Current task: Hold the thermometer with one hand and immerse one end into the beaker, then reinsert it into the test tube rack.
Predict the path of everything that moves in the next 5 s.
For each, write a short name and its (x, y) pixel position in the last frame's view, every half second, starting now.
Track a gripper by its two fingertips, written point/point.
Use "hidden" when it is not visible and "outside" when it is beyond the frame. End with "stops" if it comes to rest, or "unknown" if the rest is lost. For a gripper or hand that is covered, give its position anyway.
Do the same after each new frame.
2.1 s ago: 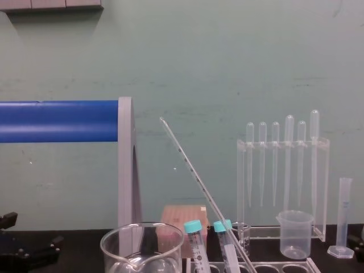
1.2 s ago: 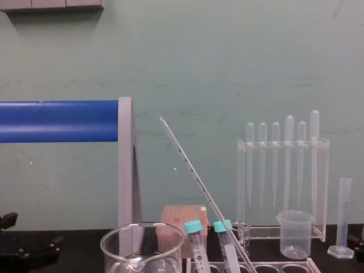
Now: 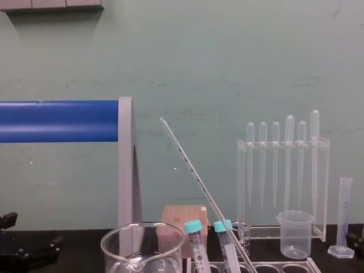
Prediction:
glass thermometer: (218, 210) (218, 210) (218, 210) (218, 210) (218, 210) (218, 210) (219, 210) (219, 209) (222, 195) (226, 160) (231, 125)
right black gripper: (357, 251)/(348, 238) (297, 156)/(325, 149) (212, 163)/(233, 146) (178, 180)/(202, 160) (174, 182)/(198, 164) (174, 182)/(196, 167) (178, 179)/(194, 169) (183, 177)/(191, 171) (189, 156)/(194, 153) (198, 109)/(203, 107) (208, 63)/(212, 61)

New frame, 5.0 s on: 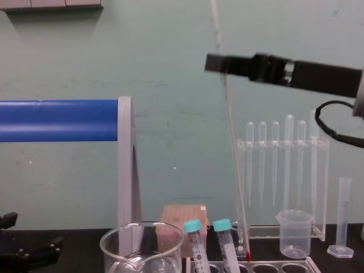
glass thermometer: (231, 125) (192, 78) (153, 56) (120, 133) (123, 173) (126, 184) stops
right black gripper: (208, 63)/(212, 61) outside outside (94, 73)/(98, 71) (97, 126)/(101, 123) (99, 140)/(104, 137) (100, 139)/(105, 137) stops

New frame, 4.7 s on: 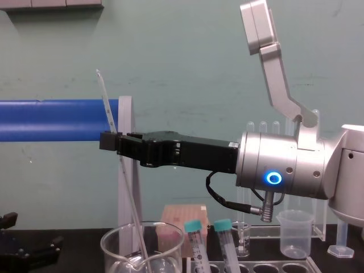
glass thermometer: (128, 185) (128, 185) (129, 185) (129, 185) (130, 185) (131, 186) (137, 149) (165, 62) (236, 75) (259, 123) (253, 161)
right black gripper: (102, 141)/(106, 138) (102, 141)/(107, 138) (102, 142)/(107, 139) (103, 142)/(107, 139) (104, 142)/(108, 139) (105, 142)/(109, 140) (112, 95)/(116, 93) (125, 0)/(130, 0) (242, 20)/(247, 19) (239, 57)/(244, 56) (231, 111)/(235, 109)

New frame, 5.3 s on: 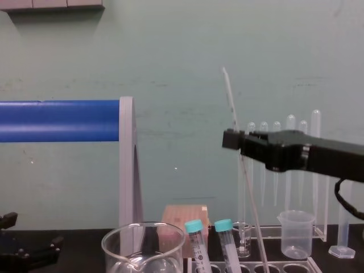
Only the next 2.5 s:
glass thermometer: (248, 182) (246, 194) (238, 200) (225, 208) stops
right black gripper: (225, 139)/(229, 136) (220, 155)/(224, 151) (215, 156)/(223, 151) (208, 158)/(226, 147) (241, 145)/(267, 135) (291, 182)/(325, 170)

